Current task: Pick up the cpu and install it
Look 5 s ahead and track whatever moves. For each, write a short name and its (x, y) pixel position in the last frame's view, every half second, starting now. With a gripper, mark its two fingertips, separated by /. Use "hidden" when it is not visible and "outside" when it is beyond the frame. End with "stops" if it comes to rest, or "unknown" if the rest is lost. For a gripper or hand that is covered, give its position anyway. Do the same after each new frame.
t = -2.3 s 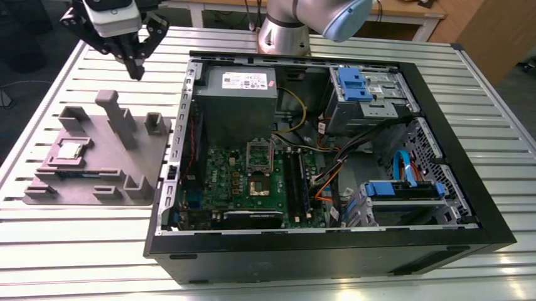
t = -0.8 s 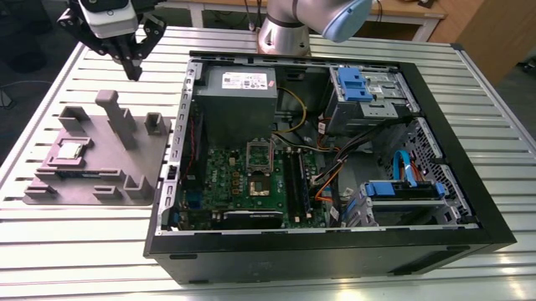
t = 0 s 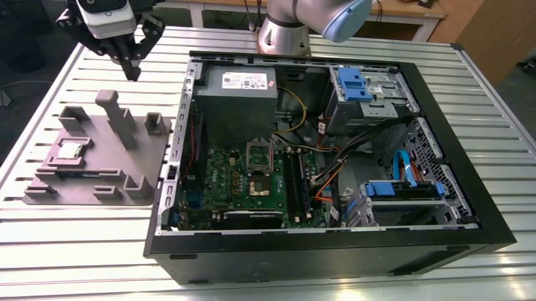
gripper: (137, 81)/(137, 81) (136, 81)/(136, 81) (135, 82)/(135, 82) (135, 82)/(135, 82) (134, 82)/(134, 82) (133, 82)/(133, 82) (131, 83)/(131, 83) (127, 83)/(127, 83) (124, 83)/(124, 83) (119, 84)/(119, 84) (115, 84)/(115, 84)

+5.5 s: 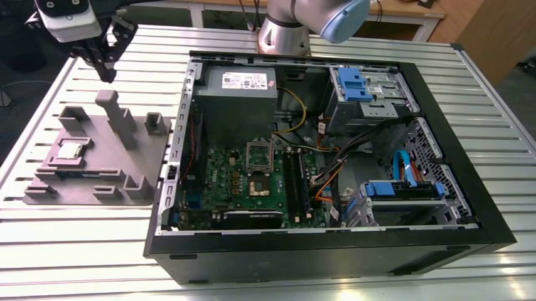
gripper: (113, 84)/(112, 84) (110, 84)/(110, 84) (109, 84)/(109, 84) (108, 84)/(108, 84) (107, 84)/(107, 84) (105, 85)/(105, 85) (103, 85)/(103, 85) (100, 85)/(100, 85) (95, 86)/(94, 86) (92, 86)/(91, 86) (88, 86)/(88, 86)

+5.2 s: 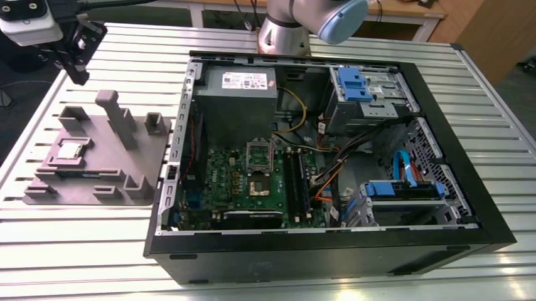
gripper: (86, 87)/(85, 87) (80, 87)/(80, 87) (73, 87)/(73, 87) (64, 88)/(64, 88) (55, 88)/(55, 88) (47, 88)/(47, 88) (41, 89)/(41, 89) (36, 89)/(36, 89) (31, 89)/(31, 89) (27, 90)/(27, 90) (27, 90)/(27, 90)

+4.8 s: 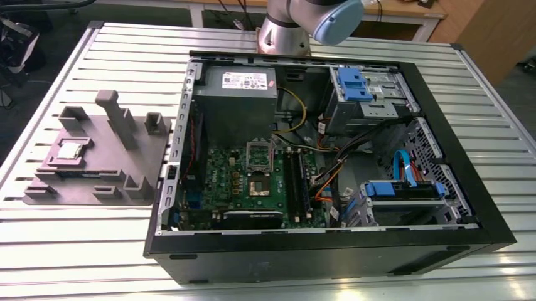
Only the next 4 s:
gripper: (27, 90)/(27, 90) (27, 90)/(27, 90) (27, 90)/(27, 90) (30, 90)/(23, 89) (37, 90)/(17, 89) (42, 90)/(10, 87) (44, 90)/(6, 87) (46, 92)/(7, 90) (49, 96)/(11, 95)

